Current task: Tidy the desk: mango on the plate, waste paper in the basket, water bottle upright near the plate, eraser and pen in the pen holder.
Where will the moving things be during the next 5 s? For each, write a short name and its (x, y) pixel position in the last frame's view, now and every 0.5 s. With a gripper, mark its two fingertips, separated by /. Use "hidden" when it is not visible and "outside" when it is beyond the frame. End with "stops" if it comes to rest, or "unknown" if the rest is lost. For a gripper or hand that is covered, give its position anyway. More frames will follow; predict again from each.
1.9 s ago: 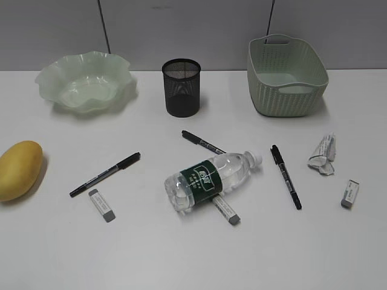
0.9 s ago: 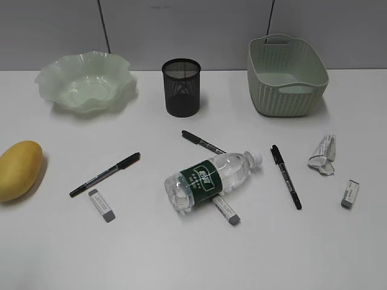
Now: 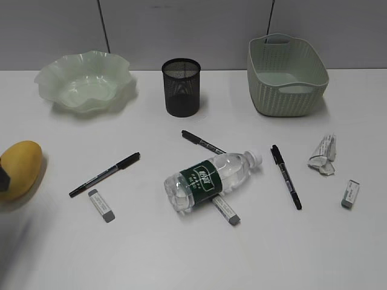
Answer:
yellow mango: (19, 171) (19, 171) (22, 164) (47, 135) (72, 106) (93, 82) stops
robot's left gripper: outside/(0, 185) outside/(33, 179) (3, 176)/(35, 174) (8, 65)/(39, 62) (70, 72)/(94, 68) (72, 76)/(99, 72) (34, 49)/(64, 47) outside/(20, 65) outside outside outside

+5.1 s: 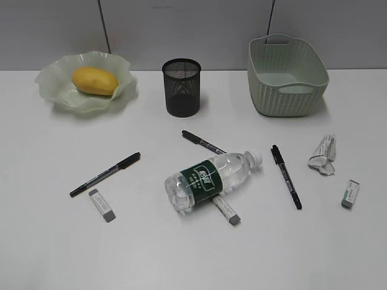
crumpled waste paper: (323, 155) (323, 155) (323, 155) (325, 155) (332, 106) (323, 33) (287, 72) (270, 77) stops
robot's right gripper: outside (369, 119)/outside (320, 131)/(344, 139) (321, 143)/(328, 145) (329, 97)/(332, 98) (329, 9)/(332, 10) (291, 39)/(310, 50) (297, 4)/(323, 12) (333, 40)/(364, 42) outside outside

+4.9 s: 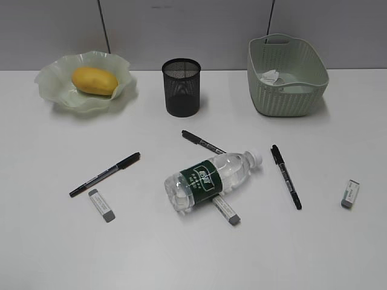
water bottle with green label: (211, 179) (211, 179) (211, 179) (211, 179) (211, 179) (211, 179) (211, 177) (211, 174) (211, 170) (157, 71) (58, 51)
robot's left gripper: outside outside outside outside (123, 57)/(151, 72) (202, 111)/(223, 134) (215, 153)/(235, 178) (211, 167)/(231, 191) (212, 160)/(230, 180) (181, 62)/(205, 76) (50, 33)/(78, 35)

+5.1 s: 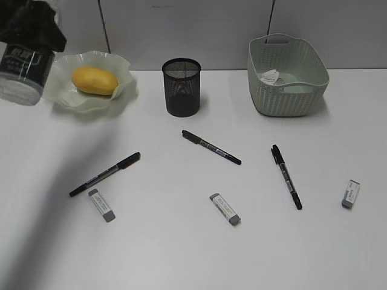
water bottle with green label: (30, 53) (32, 66) (33, 79) (34, 92) (36, 100) (35, 104) (35, 107) stops
robot's left gripper: (31, 41)/(60, 42) outside/(11, 43) outside/(24, 62) (22, 85)/(49, 81) (26, 93)/(54, 89) (23, 94)/(56, 90) (17, 101)/(51, 97) (11, 123)/(47, 123) outside/(29, 142) outside outside

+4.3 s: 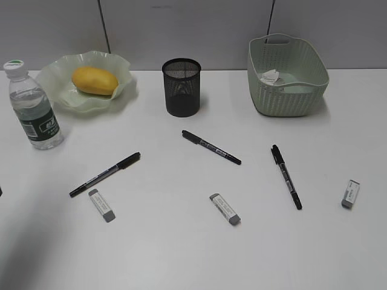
black marker pen: (286, 176) (286, 176) (286, 176) (286, 176) (286, 176) (286, 176) (286, 176) (286, 177) (286, 178) (264, 126) (234, 81)
robot's right gripper: outside outside outside (364, 95)/outside (282, 106)/(309, 104) (272, 151)/(295, 148) (269, 160)/(288, 157) (272, 163)/(284, 161) (274, 163)/(281, 162) (268, 132)/(275, 131) (213, 19)/(220, 19)

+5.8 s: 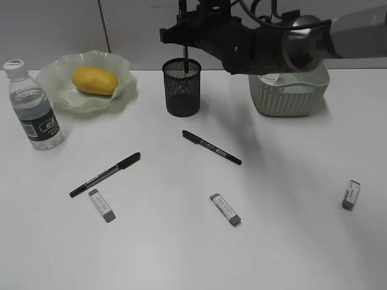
black marker pen: (185, 37) (183, 66) (183, 80) stops
robot's left gripper: outside outside outside outside outside outside outside outside (44, 89)/(67, 98) (106, 128)/(122, 140) (118, 146)/(131, 158)
robot's right gripper: (183, 23)/(189, 22) (172, 35)/(196, 31) (180, 71)/(203, 62) (264, 91)/(291, 77) (380, 103)/outside outside outside stops

